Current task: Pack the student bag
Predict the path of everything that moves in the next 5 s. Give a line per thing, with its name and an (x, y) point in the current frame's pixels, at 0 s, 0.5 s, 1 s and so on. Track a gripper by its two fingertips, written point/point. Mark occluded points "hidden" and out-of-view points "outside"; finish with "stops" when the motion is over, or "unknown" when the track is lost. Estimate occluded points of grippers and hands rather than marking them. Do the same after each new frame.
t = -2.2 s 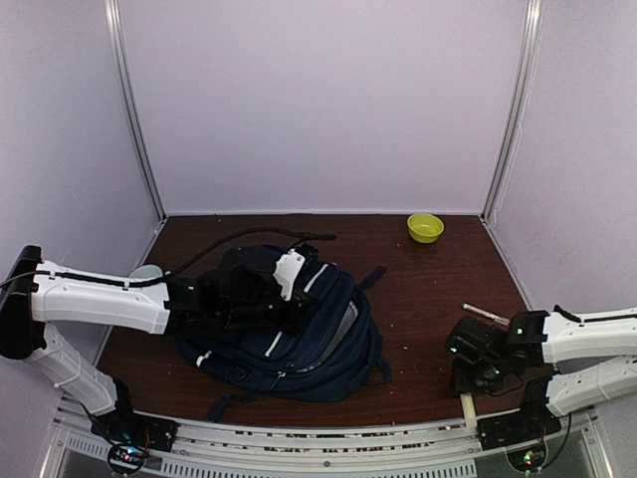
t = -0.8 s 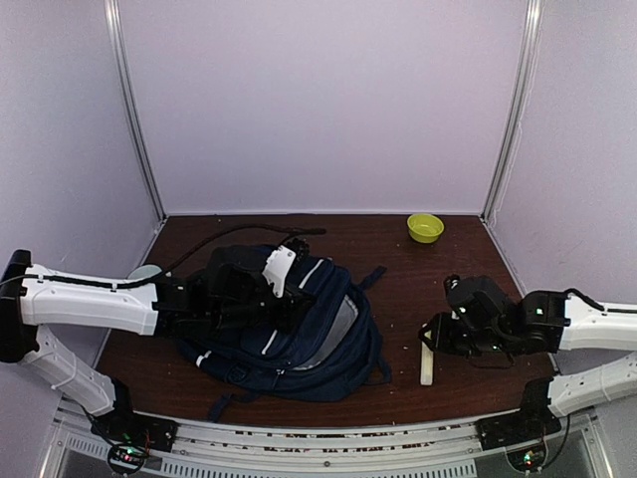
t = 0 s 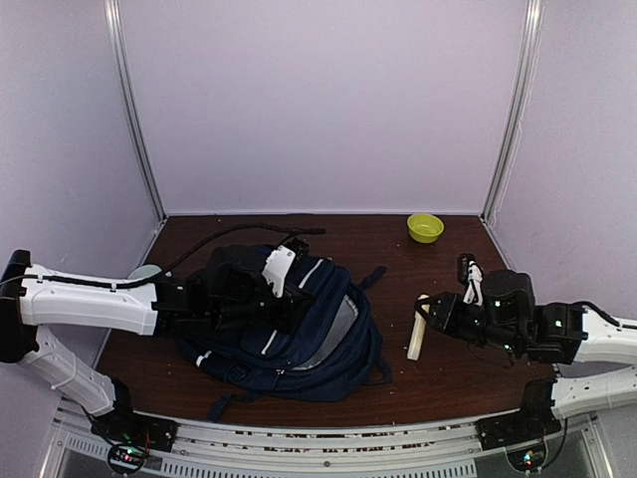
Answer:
pale yellow highlighter: (418, 328) (382, 320) (335, 317) (325, 328) (320, 334) (317, 339) (317, 339) (317, 339) (317, 339) (317, 339) (311, 338)
left gripper: (314, 298)/(313, 303) (311, 295)/(310, 300) (309, 293)/(308, 298) (308, 292)/(307, 297) (308, 292)/(307, 297) (308, 292)/(307, 297) (308, 292)/(307, 297) (308, 294)/(307, 299) (308, 295)/(307, 300) (307, 296)/(306, 301) (289, 292)/(288, 297)
right gripper: (418, 302)/(424, 311) (382, 296)/(389, 305) (337, 295)/(342, 303) (328, 304)/(333, 312) (324, 309)/(329, 321) (323, 310)/(327, 326) (361, 299)/(365, 317) (421, 285)/(424, 304) (448, 286)/(466, 303) (468, 287)/(500, 305) (469, 293)/(502, 316)

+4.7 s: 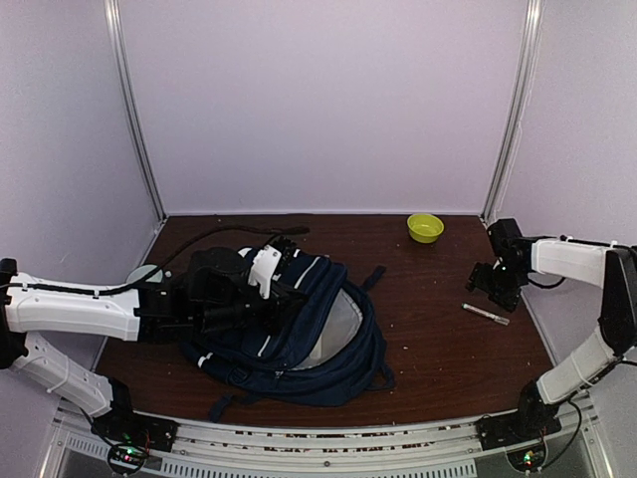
pale yellow highlighter: (317, 339) (307, 338) (301, 340) stops
white marker with green tip: (485, 314) (486, 305) hidden (489, 296) (485, 314) (483, 323) (483, 324) (483, 324) (483, 324) (481, 323) (476, 320)
left gripper: (307, 296)/(306, 301) (273, 288)/(272, 293) (265, 282)/(264, 287) (266, 283)/(265, 288) (263, 282)/(262, 287) (266, 283)/(265, 288) (271, 287)/(270, 292) (272, 290)/(271, 295) stops
right gripper: (468, 288)/(504, 309) (470, 298)/(500, 322) (461, 310)/(489, 331) (474, 268)/(500, 282) (472, 291)/(487, 303) (454, 316)/(468, 325) (462, 309)/(491, 320) (466, 294)/(510, 322) (472, 298)/(509, 329) (468, 310)/(493, 333) (465, 320)/(478, 331)

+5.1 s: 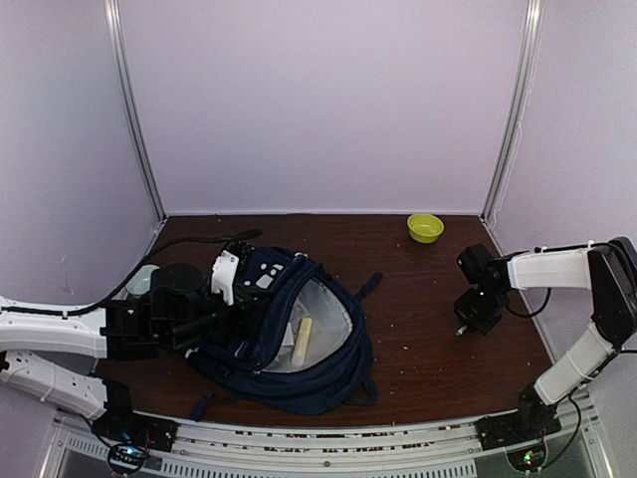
navy blue backpack: (279, 332) (279, 332) (280, 333) (282, 333) (288, 332) (293, 332) (289, 327) (295, 325) (300, 323) (305, 321) (306, 321)
pale yellow highlighter: (302, 341) (302, 341) (302, 341) hidden hidden (330, 344) (325, 336) hidden hidden hidden hidden
white marker with green tip: (475, 319) (447, 318) (425, 315) (403, 318) (377, 326) (343, 320) hidden hidden hidden hidden hidden
left gripper: (273, 293)/(272, 298) (274, 293)/(273, 298) (289, 300)/(288, 305) (308, 305)/(307, 310) (326, 297)/(325, 302) (326, 294)/(325, 299) (319, 287)/(317, 292) (331, 281)/(329, 286) (344, 276)/(341, 281) (354, 270)/(351, 275) (351, 268)/(348, 273)
right gripper: (464, 323)/(474, 331) (436, 327)/(445, 334) (423, 325)/(428, 332) (403, 331)/(408, 338) (380, 340)/(384, 347) (345, 334)/(349, 340) (328, 316)/(331, 329) (353, 315)/(356, 338) (378, 314)/(381, 346) (390, 319)/(397, 359) (333, 351)/(356, 396)

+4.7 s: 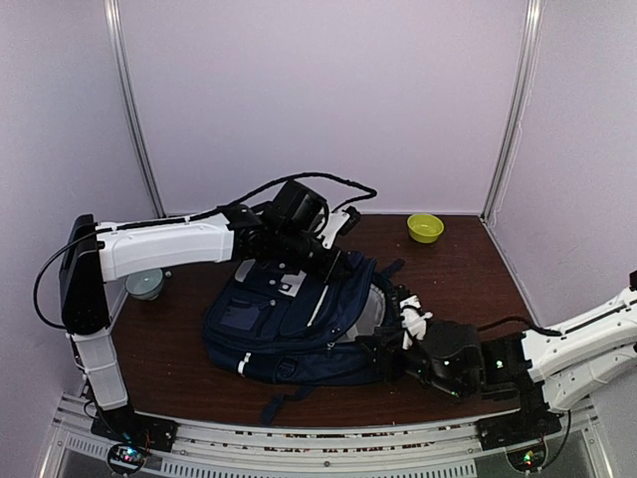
navy blue backpack: (305, 321) (307, 322) (307, 322) (307, 319) (307, 318) (307, 318) (308, 323) (312, 329) (316, 331) stops
left gripper: (351, 268)/(348, 273) (351, 269)/(348, 274) (351, 268)/(348, 273) (352, 267)/(349, 272) (353, 266)/(350, 271) (354, 268)/(351, 273) (357, 274)/(354, 278) (346, 265)/(333, 274) (314, 300)/(291, 315) (316, 340)/(305, 364) (337, 350)/(329, 375)
right gripper: (356, 339)/(380, 377) (312, 362)/(335, 413) (318, 357)/(331, 404) (324, 351)/(331, 397) (327, 347)/(331, 392) (327, 345)/(331, 392) (325, 349)/(334, 401) (333, 356)/(350, 412) (345, 354)/(366, 412) (355, 352)/(378, 407) (355, 350)/(377, 404)

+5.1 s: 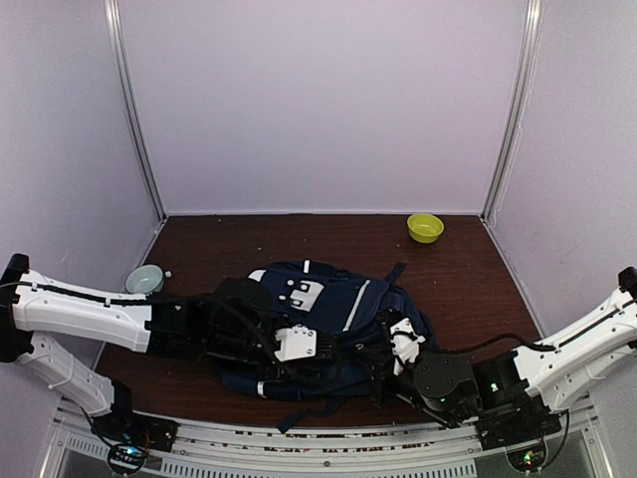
left gripper: (339, 351)/(331, 376) (344, 357)/(339, 370) (338, 359)/(334, 368) (331, 360)/(329, 366) (327, 342)/(325, 347) (310, 324)/(308, 329) (300, 321)/(290, 340) (330, 347)/(320, 371) (353, 355)/(348, 373) (355, 360)/(352, 370) (355, 363)/(353, 369)
right gripper: (354, 350)/(377, 403) (354, 348)/(378, 400) (370, 341)/(393, 391) (385, 335)/(409, 382) (380, 343)/(408, 387) (348, 354)/(380, 395) (351, 351)/(383, 393) (358, 347)/(388, 391) (361, 342)/(388, 388) stops

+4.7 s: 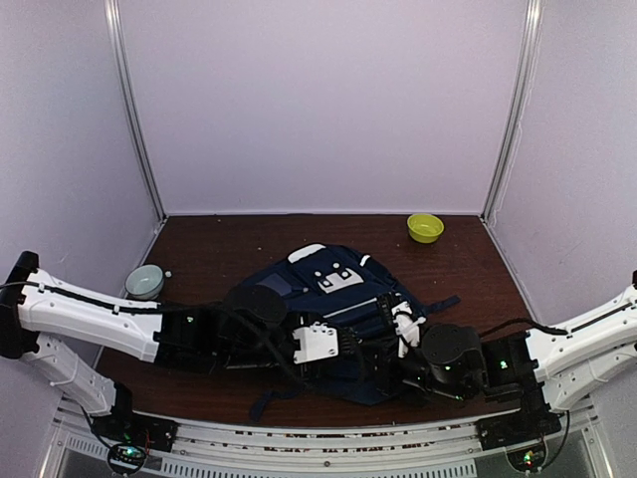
navy blue backpack: (328, 322) (329, 324) (329, 325) (335, 326) (349, 323) (353, 319) (351, 319) stops
left gripper: (355, 362)/(353, 368) (355, 364)/(353, 369) (354, 365)/(352, 370) (365, 367)/(363, 372) (376, 364)/(374, 370) (363, 352)/(359, 362) (360, 337)/(351, 357) (369, 338)/(360, 359) (371, 344)/(366, 354) (367, 345)/(364, 351) (353, 346)/(350, 352)
right gripper: (358, 344)/(384, 390) (367, 341)/(393, 386) (376, 337)/(402, 381) (392, 335)/(419, 378) (402, 337)/(429, 380) (382, 343)/(409, 382) (366, 342)/(393, 379) (362, 342)/(389, 379) (362, 342)/(389, 379) (373, 336)/(402, 376) (385, 331)/(412, 370)

